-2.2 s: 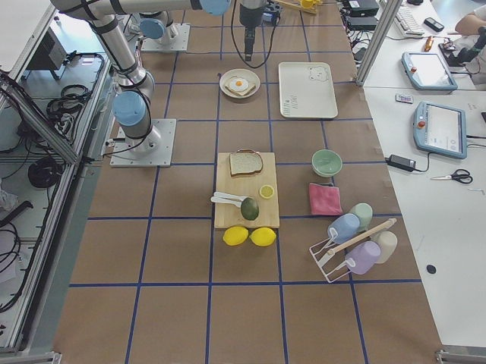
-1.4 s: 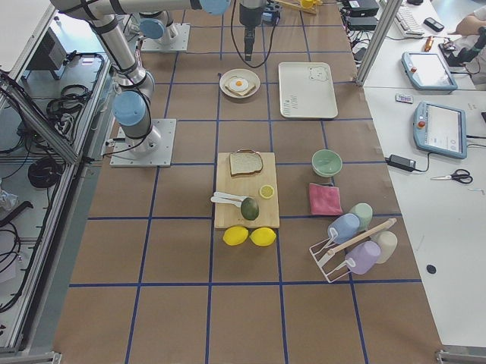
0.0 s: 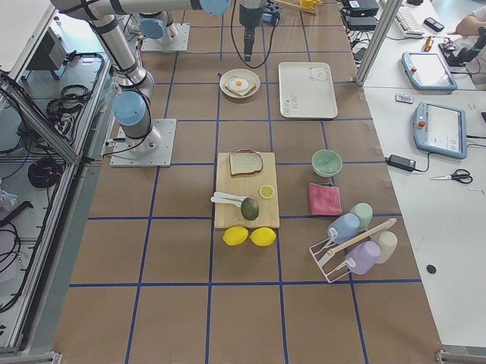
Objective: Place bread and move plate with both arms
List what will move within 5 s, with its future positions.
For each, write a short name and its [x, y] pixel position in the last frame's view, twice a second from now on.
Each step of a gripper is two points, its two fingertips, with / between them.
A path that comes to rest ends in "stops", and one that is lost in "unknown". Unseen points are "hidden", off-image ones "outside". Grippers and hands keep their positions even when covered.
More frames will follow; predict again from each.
robot's right gripper: [249, 46]/[248, 61] [250, 46]/[249, 61] [252, 49]/[250, 64] [259, 68]/[258, 82] [262, 102]/[261, 112] [262, 128]/[261, 137] [258, 143]/[257, 152] [257, 150]/[256, 158] [256, 151]/[254, 159] stops

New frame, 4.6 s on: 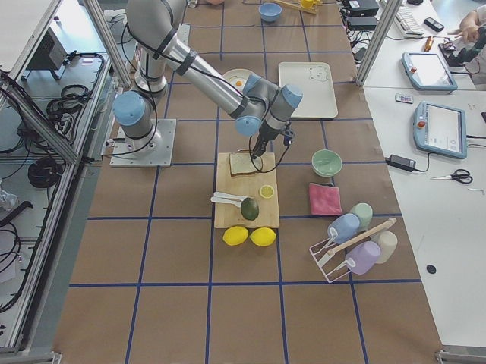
plain bread slice: [246, 164] [246, 164] [246, 164] [246, 161] [250, 148] [255, 128] [250, 106] [245, 84] [243, 79] stops
robot's right gripper: [254, 152]/[252, 159] [252, 154]/[251, 159] [250, 156]/[250, 157] [250, 152]/[250, 153] [256, 139]/[256, 139] [263, 108]/[263, 109] [255, 79]/[255, 80] [249, 68]/[249, 68] [248, 69]/[248, 69] [249, 70]/[249, 71] [244, 69]/[243, 70]

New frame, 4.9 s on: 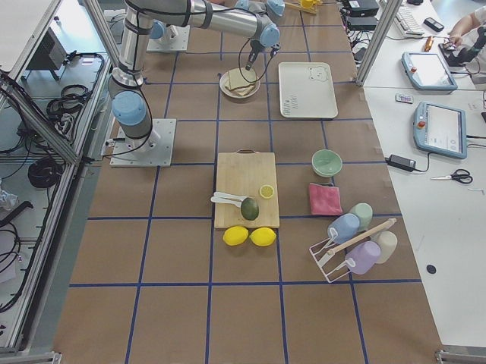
robot's left gripper: outside outside outside [249, 6]/[249, 16] [239, 30]/[239, 40] [232, 49]/[234, 59] [232, 60]/[234, 69] [234, 65]/[236, 73] [235, 70]/[235, 72] [237, 70]/[237, 71] [241, 68]/[241, 68]
robot's right gripper: [245, 69]/[245, 69] [244, 69]/[242, 73] [257, 60]/[253, 72] [262, 59]/[262, 72] [256, 55]/[259, 68] stops

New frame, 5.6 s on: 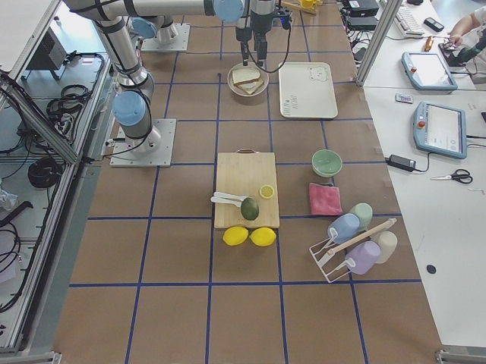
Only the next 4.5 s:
plain bread slice: [246, 76] [259, 70] [275, 68] [292, 69] [298, 74] [304, 79] stops
round cream plate: [248, 80] [261, 74] [277, 72] [294, 72] [300, 77] [307, 83] stops
bread slice with fried egg: [248, 83] [261, 77] [278, 75] [295, 75] [301, 81] [307, 86] stops
robot's left gripper: [244, 66]/[244, 66] [255, 62]/[255, 62] [271, 59]/[271, 59] [289, 61]/[289, 61] [300, 68]/[300, 68] [301, 71]/[301, 71] [300, 71]/[300, 71] [296, 57]/[301, 61] [274, 18]/[279, 23] outside

